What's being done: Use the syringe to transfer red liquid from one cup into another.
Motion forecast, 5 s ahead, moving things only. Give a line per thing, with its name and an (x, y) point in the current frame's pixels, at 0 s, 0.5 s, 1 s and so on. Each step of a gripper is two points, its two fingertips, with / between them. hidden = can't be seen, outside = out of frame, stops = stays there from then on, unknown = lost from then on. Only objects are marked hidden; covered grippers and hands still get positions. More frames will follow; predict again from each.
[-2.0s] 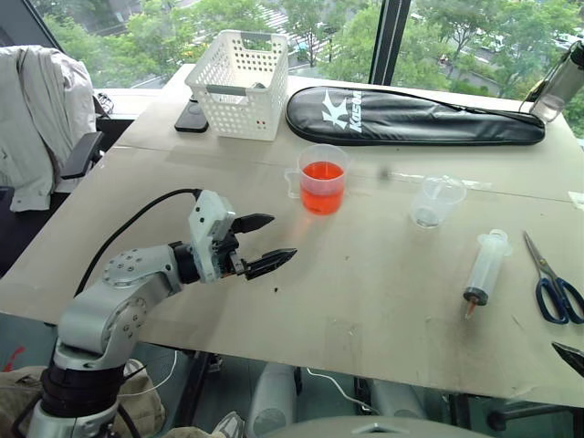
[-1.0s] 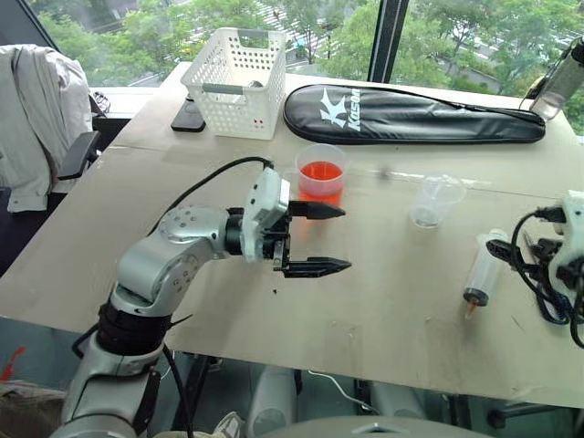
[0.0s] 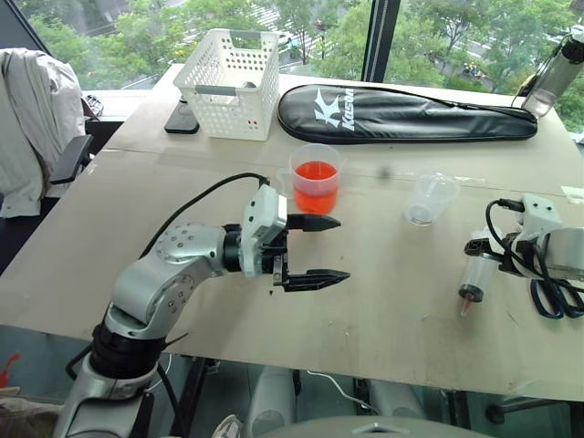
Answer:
large clear plastic syringe: (485, 268) (485, 274) (464, 246) (318, 87) (295, 102) (303, 121) (305, 122) (308, 123) stops
left gripper: (341, 224)/(350, 275) (341, 222)/(351, 273) (339, 217)/(350, 266) (248, 151)/(277, 176) (183, 69)/(227, 87) (230, 48)/(271, 69) (251, 54)/(287, 73) (274, 61)/(303, 76) (293, 65)/(306, 73) (299, 63)/(307, 68) (299, 65)/(306, 70)
right gripper: (464, 250)/(476, 242) (468, 262)/(475, 255) (439, 241)/(457, 228) (298, 72)/(325, 66) (275, 93)/(304, 82) (287, 114)/(312, 102) (291, 116)/(316, 106) (296, 119)/(321, 110) stops

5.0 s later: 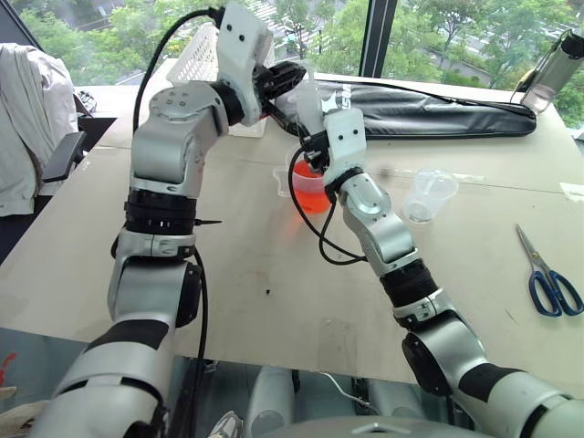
large clear plastic syringe: (310, 122) (310, 120) (310, 117) (305, 113) (321, 105) (394, 93) (466, 82) (461, 128) (454, 126) (451, 134) (451, 137)
left gripper: (299, 65)/(306, 70) (298, 59)/(306, 65) (297, 55)/(305, 59) (244, 56)/(280, 71) (250, 97)/(280, 110) (262, 65)/(294, 76) (275, 33)/(308, 41) (380, 29)/(414, 55) (423, 45)/(461, 71) (455, 67)/(466, 75) (462, 75)/(468, 80)
right gripper: (297, 122)/(323, 113) (297, 122)/(323, 113) (297, 122)/(323, 113) (291, 122)/(318, 112) (305, 111)/(334, 103) (377, 93)/(410, 89) (448, 76)/(485, 76) (444, 125)/(478, 125) (438, 122)/(473, 122) (434, 132)/(467, 131) (433, 134)/(467, 134)

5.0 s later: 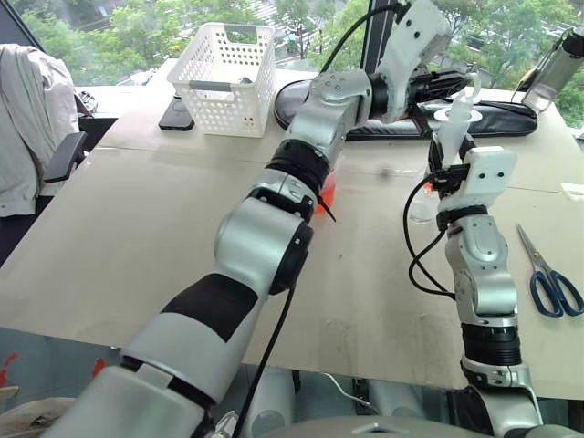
large clear plastic syringe: (451, 137) (445, 141) (448, 144) (450, 146) (456, 140) (464, 120) (450, 127) (447, 134) (444, 139) (391, 81) (248, 164)
left gripper: (462, 75)/(468, 80) (458, 82)/(464, 87) (458, 89)/(465, 95) (458, 94)/(465, 101) (461, 89)/(471, 97) (403, 88)/(434, 114) (435, 100)/(464, 129) (447, 107)/(463, 126) (448, 114)/(460, 129) (376, 47)/(386, 49) (234, 129)/(243, 132)
right gripper: (433, 134)/(467, 134) (430, 136)/(462, 135) (433, 137)/(466, 136) (435, 137)/(468, 136) (440, 133)/(474, 130) (446, 112)/(485, 109) (432, 124)/(471, 112) (431, 131)/(468, 114) (438, 149)/(495, 126) (454, 223)/(494, 180) (444, 258)/(473, 200)

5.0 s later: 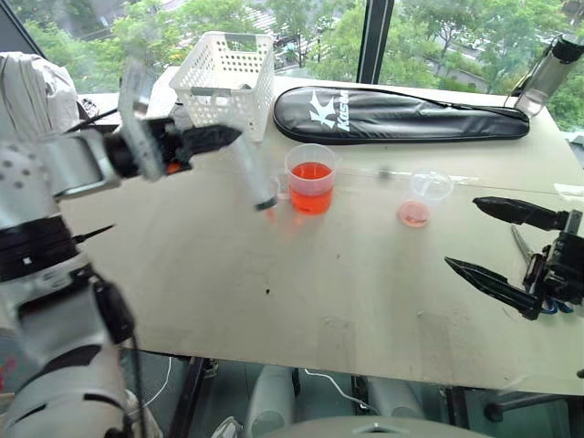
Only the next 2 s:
large clear plastic syringe: (248, 164) (234, 205) (221, 207) (227, 208) (227, 208)
left gripper: (234, 129)/(243, 132) (243, 177)/(251, 183) (245, 177)/(251, 183) (241, 171)/(256, 182) (245, 197)/(271, 215)
right gripper: (444, 258)/(473, 200) (400, 274)/(420, 210) (401, 296)/(418, 235) (422, 294)/(441, 237) (445, 285)/(466, 233)

